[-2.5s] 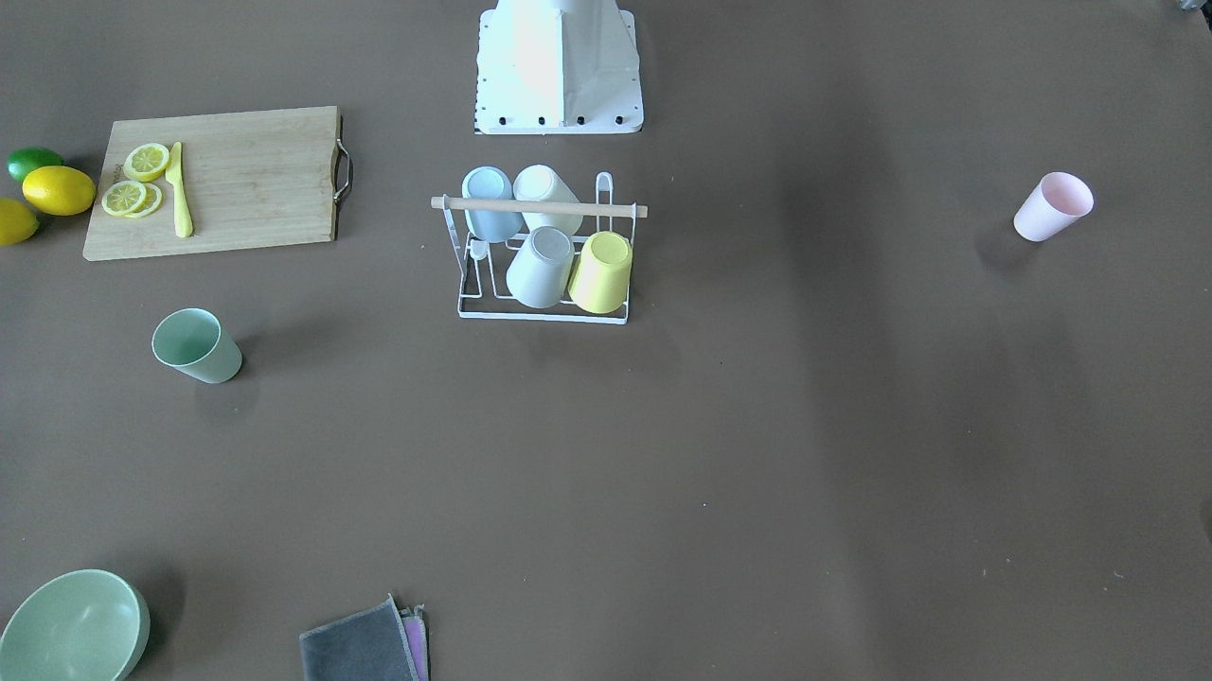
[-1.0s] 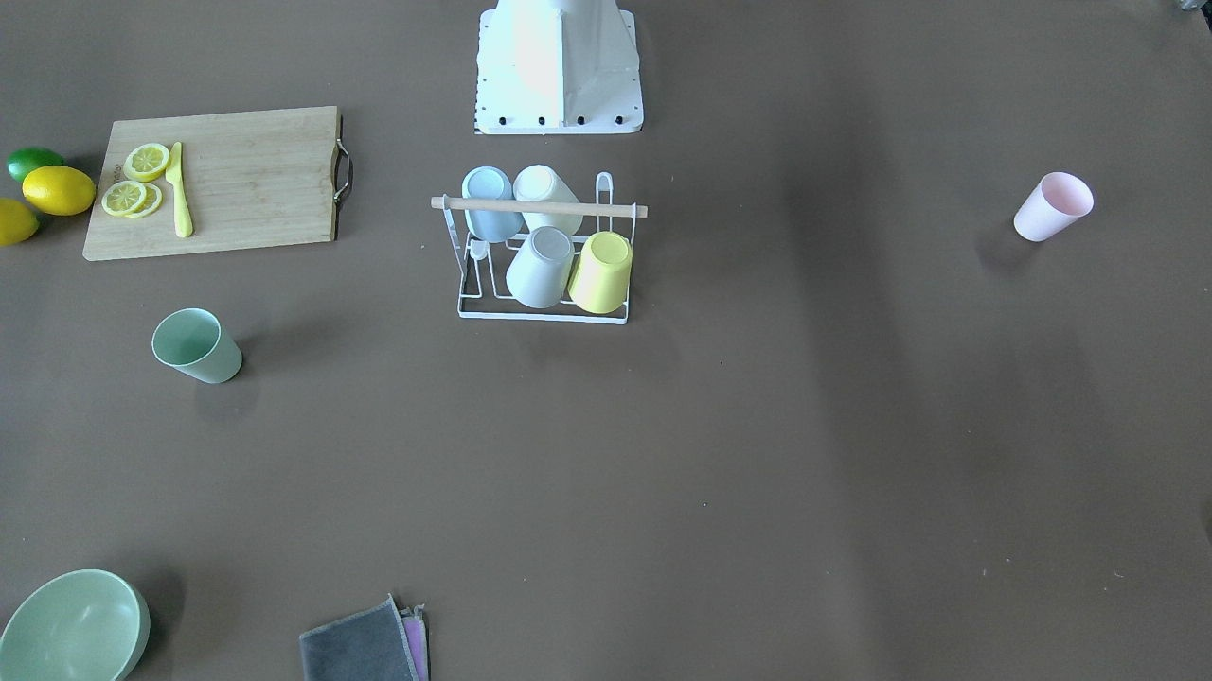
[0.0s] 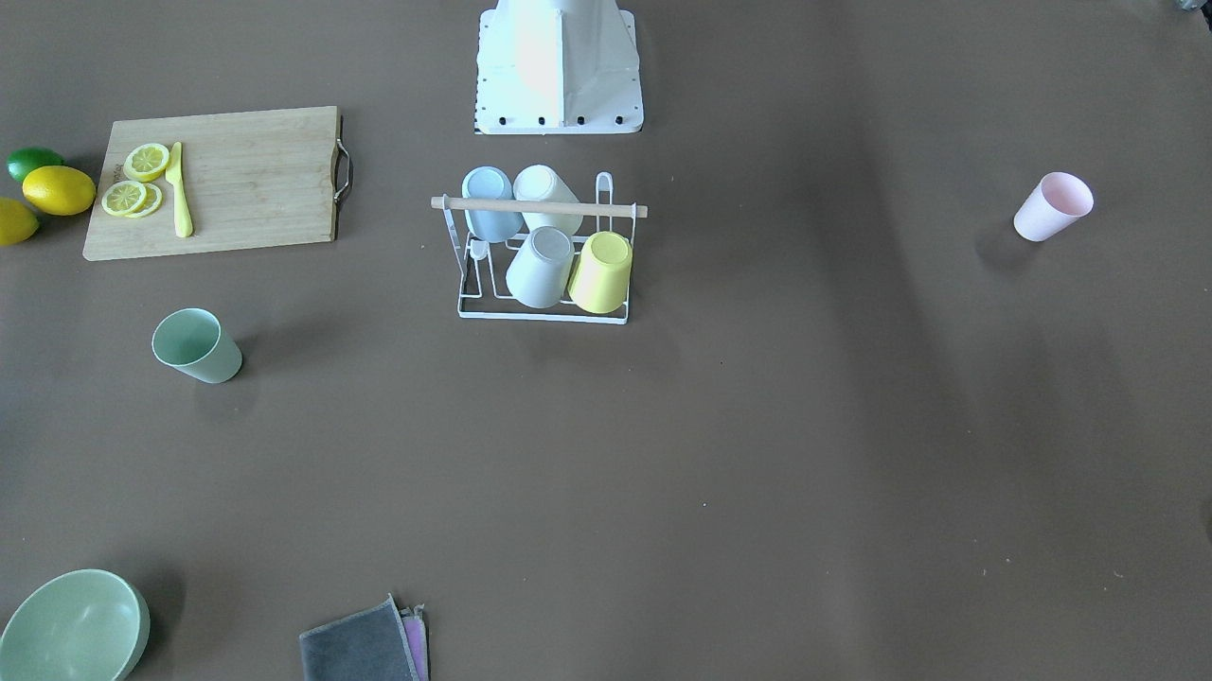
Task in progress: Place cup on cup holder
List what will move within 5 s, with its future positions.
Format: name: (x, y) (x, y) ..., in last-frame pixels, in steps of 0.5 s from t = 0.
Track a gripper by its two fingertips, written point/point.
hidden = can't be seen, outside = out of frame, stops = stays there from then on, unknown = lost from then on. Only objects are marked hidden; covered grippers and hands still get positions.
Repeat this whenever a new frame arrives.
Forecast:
robot's left gripper: outside outside outside/(1199, 189) outside/(1196, 207) (1210, 258)/(1140, 219) (1131, 266)/(1083, 216) (1082, 261)/(1040, 209) (1054, 242)/(1019, 192) (1053, 234)/(1018, 187) stops
robot's right gripper: outside outside outside (50, 324)/outside (131, 334)/(43, 382) (228, 354)/(143, 399) (251, 337)/(172, 377) (249, 340)/(176, 387) (236, 338)/(172, 390) stops

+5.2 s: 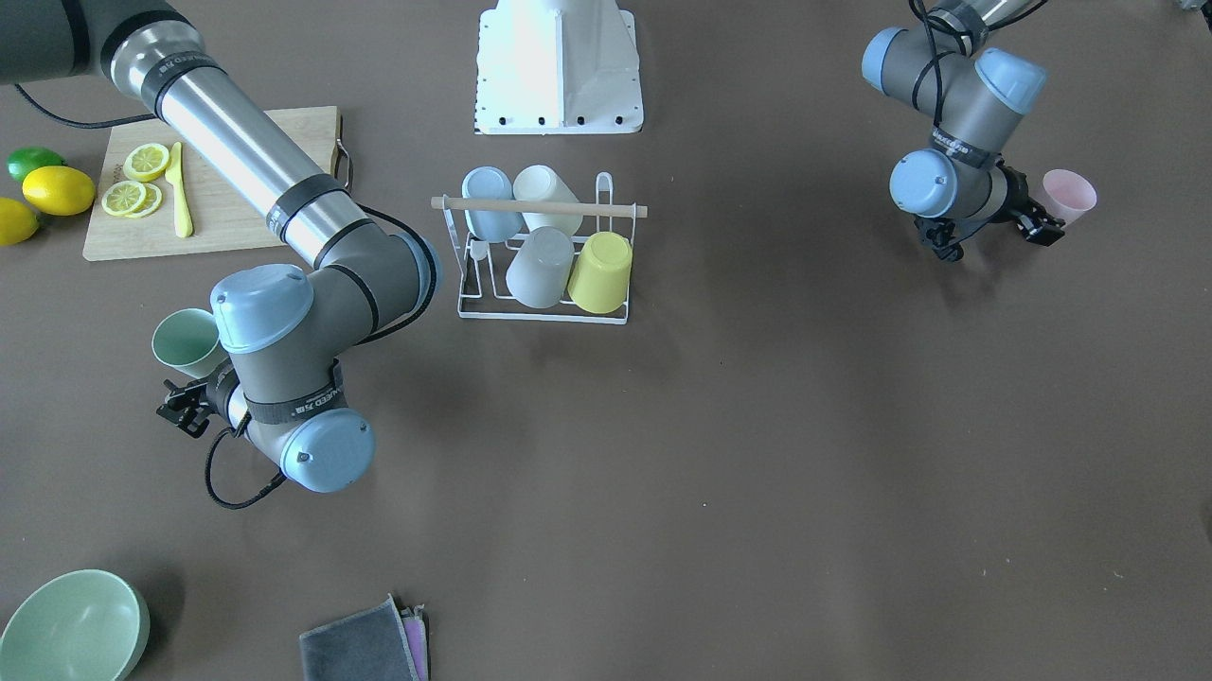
mint green cup: (197, 346) (197, 346) (193, 347) (189, 348) (175, 340) (161, 334) (158, 343) (175, 368) (217, 413) (260, 438) (297, 453)
pink cup: (1055, 204) (1058, 201) (1059, 200) (1060, 200) (1064, 200) (1068, 199) (1072, 197) (1074, 197) (1074, 197) (1080, 197) (1089, 200)
robot's left gripper: (1059, 224)/(1023, 181) (1070, 222)/(1034, 179) (1075, 221)/(1040, 179) (1077, 221)/(1042, 179) (1084, 219)/(1049, 177) (1086, 219)/(1051, 177) (1093, 216)/(1058, 175) (1095, 217)/(1060, 175) (1095, 217)/(1061, 177) (1097, 215)/(1068, 180) (1105, 217)/(1078, 184)
robot's right gripper: (233, 331)/(175, 384) (228, 328)/(172, 382) (222, 329)/(168, 383) (220, 329)/(174, 378) (213, 330)/(177, 373) (185, 313)/(150, 358) (178, 316)/(141, 362) (206, 352)/(166, 398) (248, 397)/(203, 443) (278, 419)/(227, 465) (324, 430)/(272, 477)

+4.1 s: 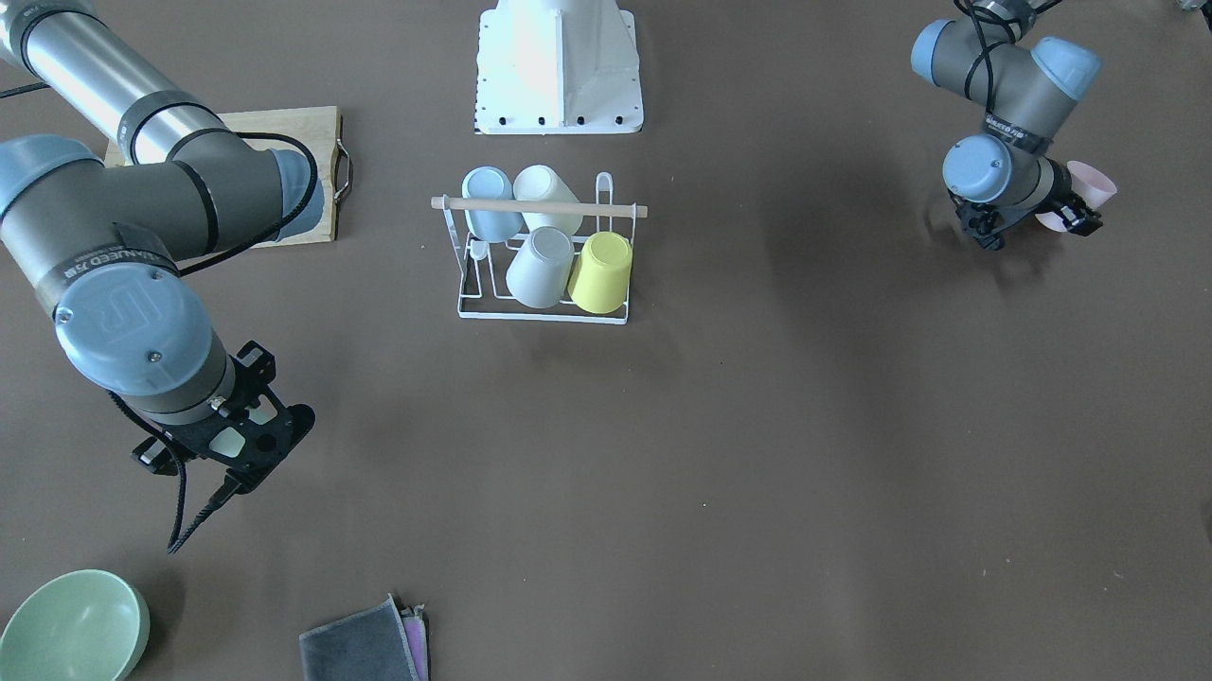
mint green cup: (225, 422) (269, 443) (296, 450) (294, 434) (332, 385) (382, 335) (431, 294) (461, 268) (482, 248) stops
pink cup: (1074, 197) (1082, 197) (1092, 205) (1107, 228) (1099, 256) (1081, 274) (1062, 286) (1041, 301) (1019, 318) (941, 267) (848, 199)
robot's left gripper: (1095, 217)/(1061, 178) (1097, 215)/(1069, 181) (1108, 219)/(1081, 185) (1127, 243)/(1092, 210) (1120, 277)/(1080, 245) (1109, 310)/(1064, 276) (1102, 318)/(1049, 284) (1093, 313)/(1031, 284) (1064, 348)/(997, 322) (1000, 378)/(941, 349) (877, 294)/(833, 256)
robot's right gripper: (251, 404)/(205, 450) (289, 423)/(238, 469) (331, 429)/(279, 476) (326, 413)/(272, 464) (333, 362)/(285, 418) (419, 297)/(380, 352) (451, 262)/(414, 316) (484, 232)/(452, 284) (497, 218)/(469, 268) (494, 212)/(470, 260) (490, 211)/(467, 259)

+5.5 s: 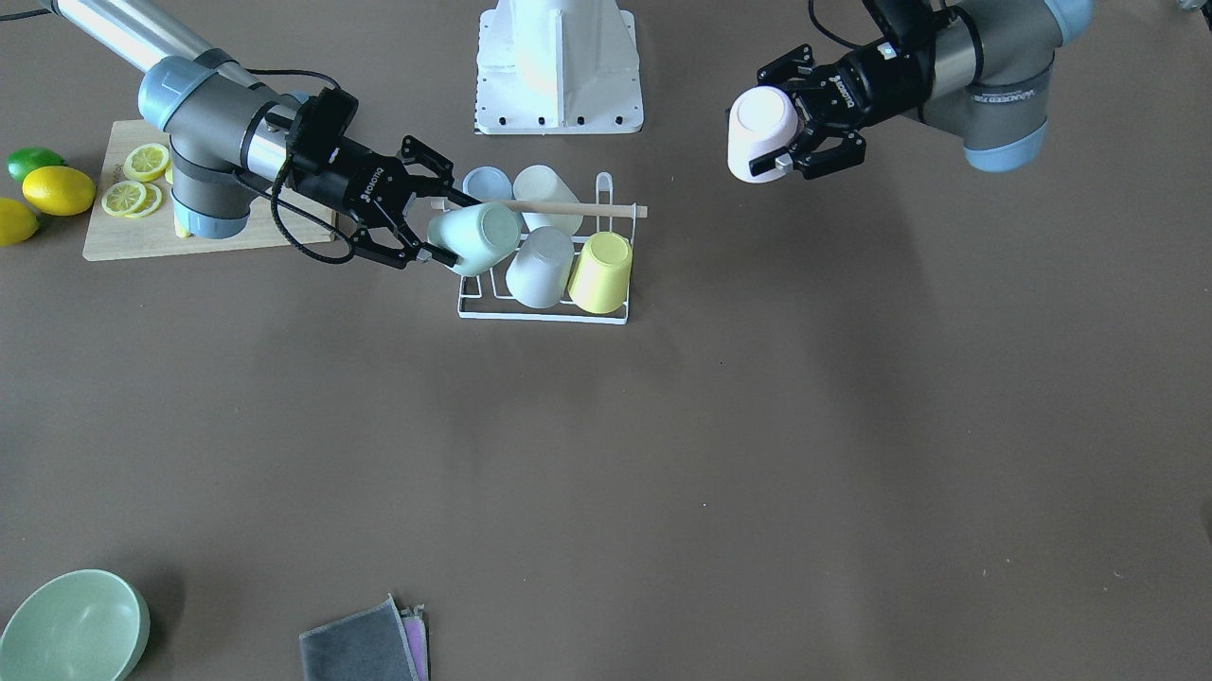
mint green cup: (473, 238) (475, 249) (478, 260) stops
pink cup: (761, 134) (712, 141) (663, 147) (623, 150) (611, 146) (601, 141) (598, 137) (598, 141) (599, 145) (600, 151) (600, 155)
robot's left gripper: (745, 168)/(724, 122) (673, 113)/(663, 67) (639, 130)/(631, 84) (597, 184)/(589, 137) (584, 175)/(579, 132) (579, 163)/(576, 126) (574, 155)/(573, 119) (576, 160)/(574, 127) (577, 166)/(575, 135) stops
robot's right gripper: (483, 212)/(460, 261) (472, 201)/(440, 266) (447, 204)/(415, 270) (353, 227)/(318, 298) (246, 263)/(198, 330) (145, 301)/(80, 347) (15, 330)/outside outside outside outside outside

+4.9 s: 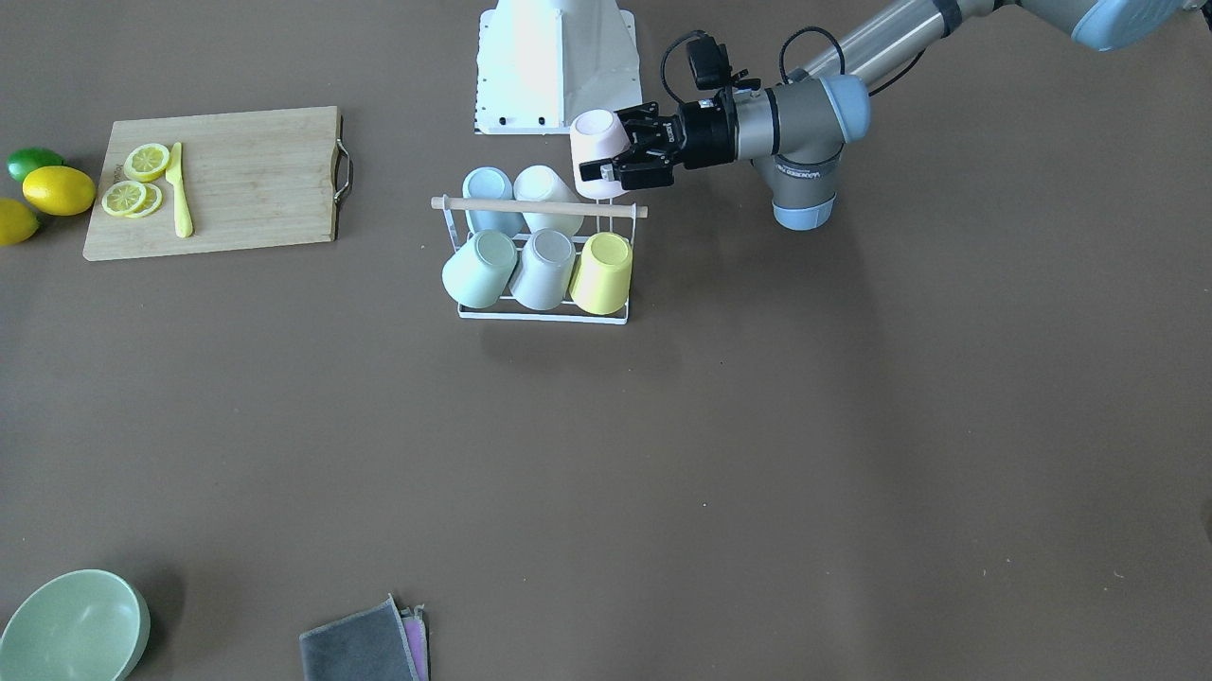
pink cup: (600, 155) (600, 157) (601, 170) (603, 183) (604, 197) stops
robot's left gripper: (578, 172)/(576, 144) (578, 175)/(576, 147) (579, 179)/(576, 151) (581, 185)/(578, 155) (585, 190)/(579, 151) (588, 182)/(578, 134) (655, 231)/(631, 173) (811, 342)/(759, 290) (1004, 363)/(928, 335) (1152, 319)/(1068, 312) outside/(1202, 233)

